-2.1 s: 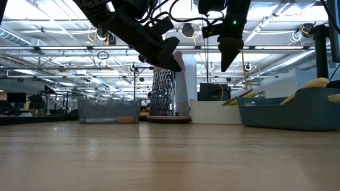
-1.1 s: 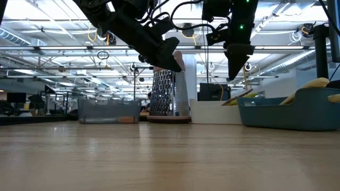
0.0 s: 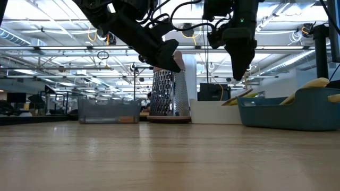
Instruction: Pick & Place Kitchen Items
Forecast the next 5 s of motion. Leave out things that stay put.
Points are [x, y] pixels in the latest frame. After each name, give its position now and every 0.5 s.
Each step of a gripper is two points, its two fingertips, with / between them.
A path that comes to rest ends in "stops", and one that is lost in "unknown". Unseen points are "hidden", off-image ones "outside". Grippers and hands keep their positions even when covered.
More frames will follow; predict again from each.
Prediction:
robot's left gripper: [179, 70]/[180, 70] [179, 70]/[180, 70] [180, 67]/[181, 68] [183, 62]/[183, 62] [182, 61]/[183, 62] [180, 63]/[181, 63] [180, 66]/[181, 66] [181, 68]/[182, 68] [181, 68]/[182, 68] [180, 69]/[181, 68] [179, 70]/[180, 69]
robot's right gripper: [239, 78]/[241, 79] [241, 75]/[244, 77] [244, 72]/[250, 75] [252, 67]/[260, 71] [310, 36]/[296, 51] outside outside outside outside outside outside

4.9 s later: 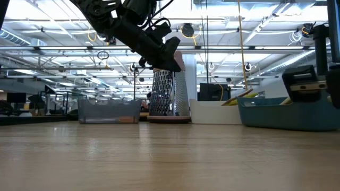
yellow spatula with clear handle: hidden [330, 117] [329, 148] hidden hidden [231, 62] [230, 54] [230, 53] [230, 64] [222, 66] [214, 67]
robot's left gripper: [179, 69]/[180, 69] [179, 70]/[180, 70] [179, 70]/[180, 70] [178, 72]/[179, 72] [178, 72]/[179, 72] [179, 72]/[180, 71] [179, 72]/[180, 71] [181, 71]/[182, 71] [195, 56]/[196, 55] [205, 28]/[205, 24] [192, 62]/[192, 60]
robot's right gripper: outside outside outside outside outside [256, 70]/[254, 69] [253, 66]/[253, 65] [240, 48]/[241, 48] [246, 70]/[247, 70] [229, 75]/[229, 75] [220, 73]/[219, 73]

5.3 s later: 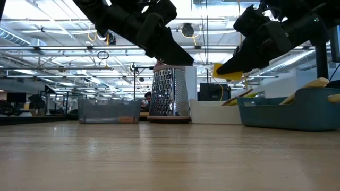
yellow spatula with clear handle: [209, 68] [199, 76] [190, 83] [165, 76] [128, 73] [116, 98] [114, 112] [112, 120] stops
robot's left gripper: [192, 63]/[192, 61] [192, 62]/[192, 62] [187, 70]/[187, 70] [157, 74]/[157, 74] [123, 63]/[123, 63] [109, 97]/[109, 97] [107, 105]/[109, 104] [111, 74]/[113, 73] [97, 49]/[97, 49] [85, 51]/[85, 51] [82, 42]/[82, 42]
robot's right gripper: [218, 71]/[218, 72] [216, 67]/[216, 68] [217, 67]/[216, 69] [219, 68]/[217, 72] [218, 67]/[217, 72] [218, 67]/[217, 72] [218, 67]/[217, 72] [218, 67]/[216, 71] [218, 67]/[217, 72] [232, 51]/[229, 57] [255, 48]/[251, 54]

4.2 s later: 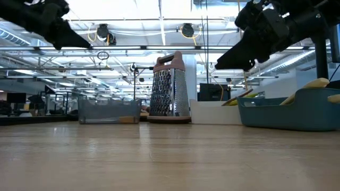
robot's left gripper: [92, 46]/[92, 46] [83, 53]/[83, 53] [85, 43]/[84, 42] [86, 50]/[85, 49] stops
robot's right gripper: [218, 62]/[217, 67] [240, 40]/[236, 46] [263, 49]/[257, 55] [275, 50]/[269, 56] [277, 44]/[270, 50] [282, 47]/[273, 54] stops

